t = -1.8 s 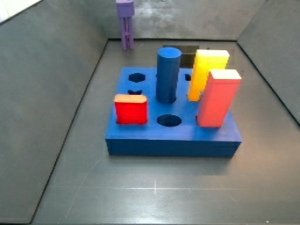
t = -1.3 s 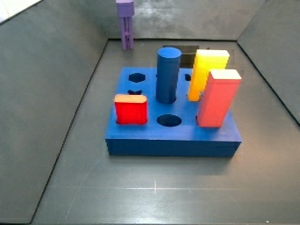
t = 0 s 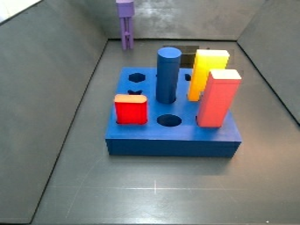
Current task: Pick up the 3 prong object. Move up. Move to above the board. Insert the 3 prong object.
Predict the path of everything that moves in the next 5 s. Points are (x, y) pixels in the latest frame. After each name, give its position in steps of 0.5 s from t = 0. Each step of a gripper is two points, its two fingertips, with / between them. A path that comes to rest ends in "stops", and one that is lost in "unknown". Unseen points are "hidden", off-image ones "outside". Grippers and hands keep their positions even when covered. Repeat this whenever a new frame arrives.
purple three-prong object: (126, 23) (126, 23) (126, 23) (126, 23) (127, 23) (126, 23) (126, 22) (125, 13) (123, 3) stops
gripper: outside outside (136, 3)/(109, 4) (138, 5)/(112, 6) (134, 9)/(123, 10) (133, 9)/(121, 10) (132, 9)/(121, 10) outside outside outside outside

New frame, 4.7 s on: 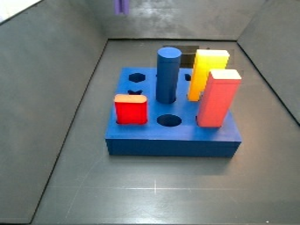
purple three-prong object: (121, 0) (124, 1) (127, 3) (131, 4) (137, 7) (138, 6) (143, 3) (146, 1) (147, 1) (148, 2) (153, 3)

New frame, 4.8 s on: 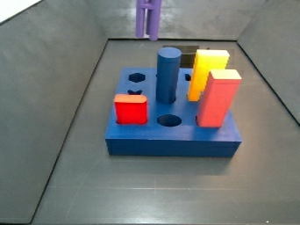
purple three-prong object: (149, 3) (158, 2) (166, 5) (172, 11) (178, 21) (179, 31) (175, 38) (172, 39) (168, 40) stops
gripper: outside outside outside outside outside (184, 15)/(179, 11) (175, 23)/(173, 18) (173, 24)/(171, 19) (170, 25)/(168, 19) (167, 25)/(166, 20) (170, 25)/(167, 20)

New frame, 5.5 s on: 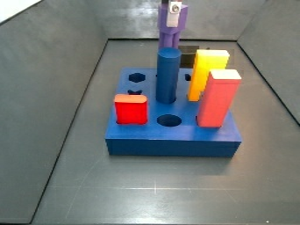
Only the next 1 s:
gripper: (172, 25)/(168, 19) (173, 25)/(168, 20) (172, 36)/(166, 31)

